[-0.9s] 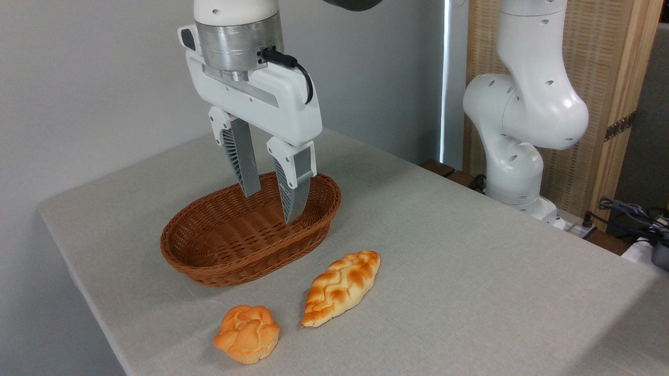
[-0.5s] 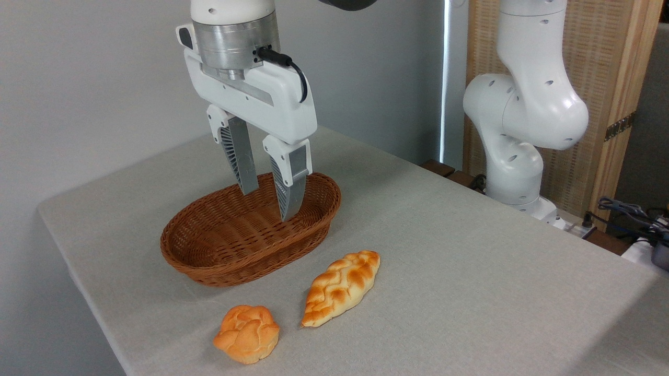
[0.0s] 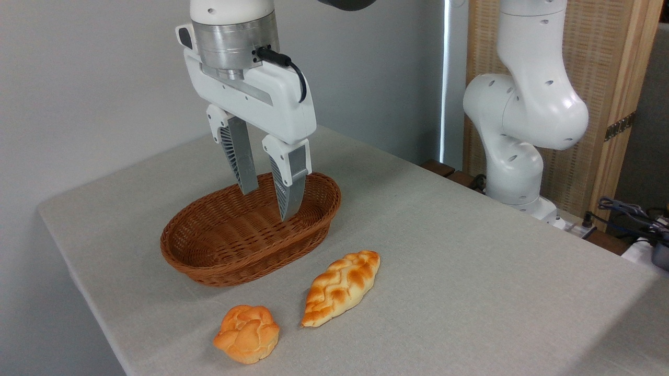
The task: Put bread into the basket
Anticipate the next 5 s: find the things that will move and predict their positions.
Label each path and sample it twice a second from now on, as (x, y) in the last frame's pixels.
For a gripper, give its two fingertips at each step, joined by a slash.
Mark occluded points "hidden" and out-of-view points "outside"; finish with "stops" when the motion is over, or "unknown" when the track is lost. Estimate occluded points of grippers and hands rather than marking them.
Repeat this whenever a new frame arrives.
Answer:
long braided bread: (341, 287) (341, 287) (341, 287) (341, 287) (340, 286) (338, 285) (336, 284) (310, 244) (257, 214) (253, 236) (251, 245)
robot gripper with gray fingers: (249, 192)/(285, 219) (253, 204)/(291, 232) (299, 240)/(333, 268) (322, 265)/(355, 290) (330, 275)/(359, 297) (332, 277)/(355, 297) (332, 278)/(351, 297) (306, 234)/(325, 251) (254, 207)/(272, 222) (230, 204)/(252, 229) (221, 191)/(244, 221)

